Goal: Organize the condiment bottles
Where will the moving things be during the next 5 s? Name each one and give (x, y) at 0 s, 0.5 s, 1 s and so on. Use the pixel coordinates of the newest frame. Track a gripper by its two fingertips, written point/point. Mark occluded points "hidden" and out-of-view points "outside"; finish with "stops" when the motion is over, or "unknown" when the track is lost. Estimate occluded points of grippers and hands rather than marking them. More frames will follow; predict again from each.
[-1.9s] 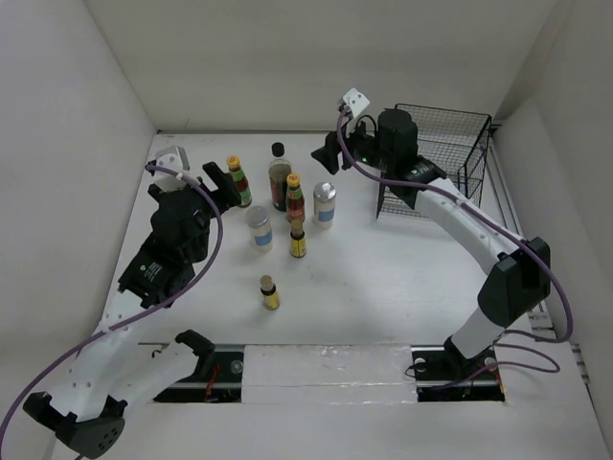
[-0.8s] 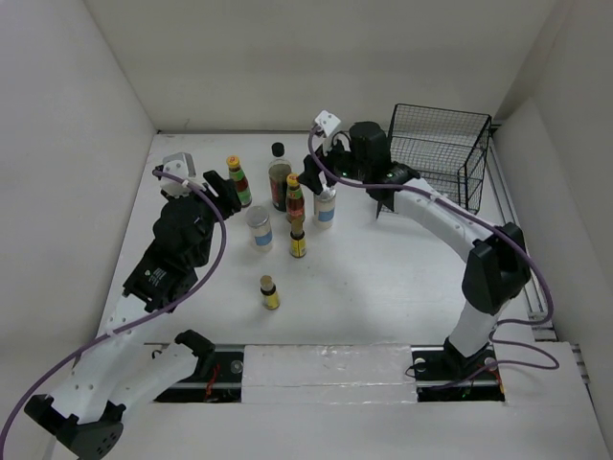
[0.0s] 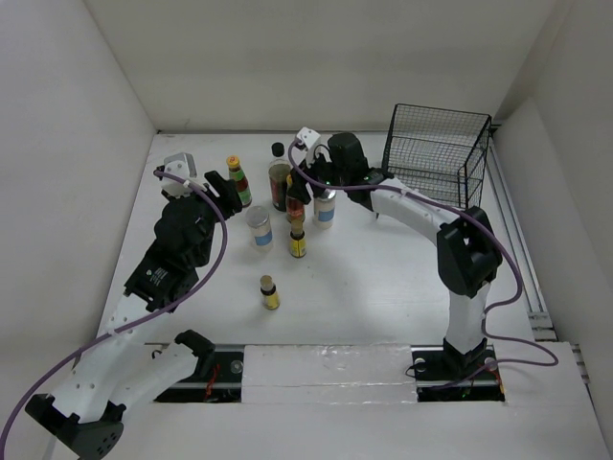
red sauce bottle with yellow cap: (295, 198) (295, 198) (296, 198) (297, 197) (333, 150) (395, 104) (418, 98) (410, 127) (405, 146) (405, 148) hidden
robot's right gripper: (287, 193)/(299, 178) (285, 180)/(293, 172) (287, 182)/(295, 174) (290, 181)/(297, 174) (329, 119)/(338, 111) (407, 57)/(420, 52) (415, 64)/(427, 61) (411, 92)/(422, 90) (405, 120)/(416, 119) (404, 113)/(426, 109) (362, 121)/(374, 114)

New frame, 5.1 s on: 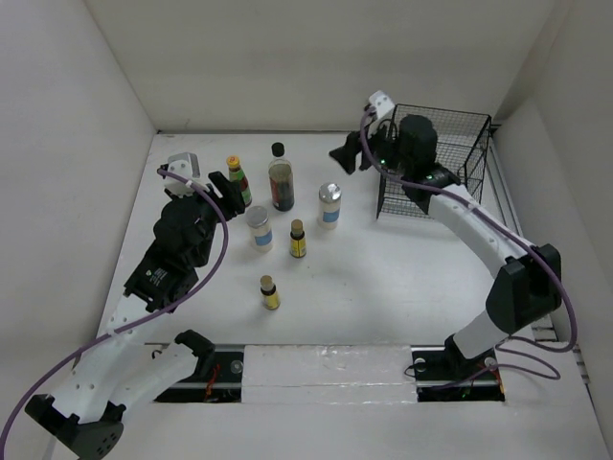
blue-label shaker with silver lid: (329, 206) (329, 206) (329, 206) (405, 105) (438, 121) (442, 123) (438, 134) (434, 148) stops
robot's right gripper: (333, 149)/(351, 136) (324, 198)/(344, 183) (319, 200)/(334, 188) (399, 98)/(424, 89) (445, 100)/(467, 98) (441, 103)/(463, 102) (432, 124)/(451, 124) (429, 134)/(448, 134) (428, 122)/(453, 122) (335, 113)/(351, 98) (275, 166)/(286, 144)

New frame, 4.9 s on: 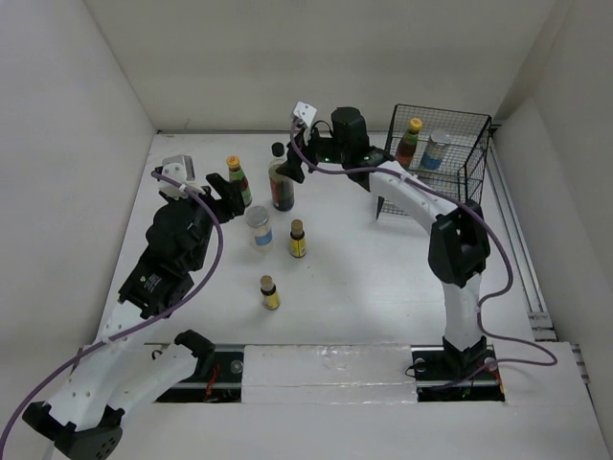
tall dark bottle with black cap: (281, 178) (279, 177) (310, 151) (425, 71) (479, 111) (486, 101) (486, 107) (476, 130) (467, 144) (464, 146) (463, 146)
robot's right gripper: (277, 170)/(288, 147) (267, 156)/(272, 148) (286, 128)/(292, 120) (447, 23)/(462, 16) (488, 59)/(501, 58) (501, 50)/(514, 50) (500, 60)/(512, 60) (484, 92)/(495, 93) (477, 105)/(488, 105) (469, 112)/(491, 112) (463, 86)/(488, 83)

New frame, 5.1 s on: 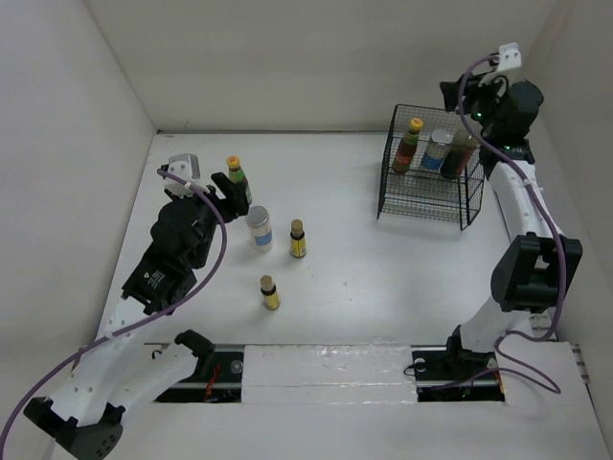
green-label sauce bottle with yellow cap: (239, 182) (239, 182) (239, 182) (239, 182) (237, 187) (320, 112) (405, 114) (411, 129) (414, 138) (406, 163) (408, 164)
robot's left gripper: (214, 186)/(241, 180) (188, 189)/(216, 179) (189, 189)/(217, 179) (191, 188)/(219, 179) (192, 188)/(221, 180) (194, 187)/(223, 180) (197, 187)/(226, 179) (200, 186)/(229, 179) stops
robot's right gripper: (440, 83)/(459, 79) (274, 145)/(283, 134) (237, 174)/(250, 156) (221, 174)/(230, 161) (224, 166)/(230, 159) (308, 78)/(317, 70) (399, 82)/(409, 77) (408, 95)/(418, 91) (411, 104)/(421, 101) (403, 137)/(413, 134) (403, 127)/(425, 121)

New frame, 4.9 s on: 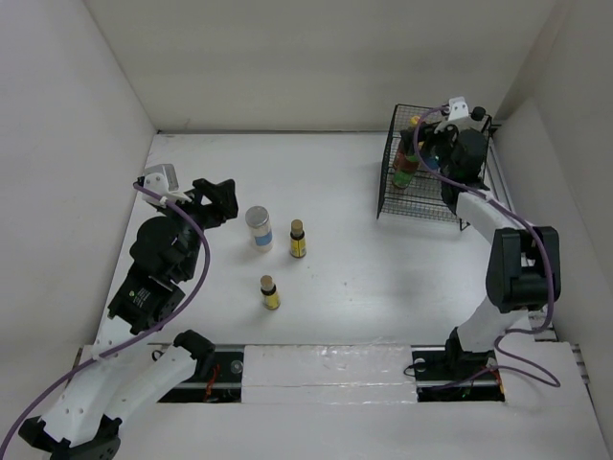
small yellow-label bottle: (298, 240) (298, 240) (298, 240) (305, 231) (344, 184) (440, 152) (440, 158) (434, 170) stops
robot's right gripper: (401, 130)/(422, 125) (372, 126)/(376, 124) (303, 228)/(315, 206) (290, 231)/(296, 220) (335, 181)/(342, 174) (450, 135)/(462, 134) (448, 138)/(458, 138) (437, 153)/(447, 154) (428, 155)/(444, 156) (377, 144)/(384, 141) (287, 277)/(288, 248)

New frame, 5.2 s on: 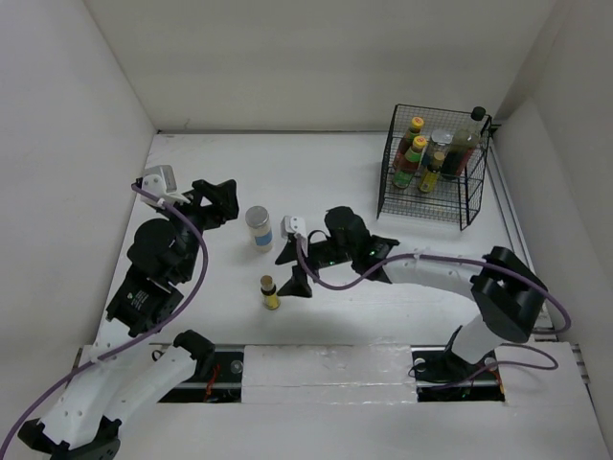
small yellow-label bottle: (270, 293) (271, 287) (330, 220) (441, 138) (470, 154) (465, 157) (458, 169) (453, 177) stops
robot's right gripper: (276, 292)/(275, 263) (260, 292)/(259, 280) (290, 207)/(293, 195) (463, 112)/(477, 111) (477, 132)/(490, 134) (469, 136)/(480, 137) (457, 157)/(468, 159) (452, 154)/(474, 158) (347, 143)/(362, 133) (269, 243)/(278, 219) (243, 221)/(249, 205)

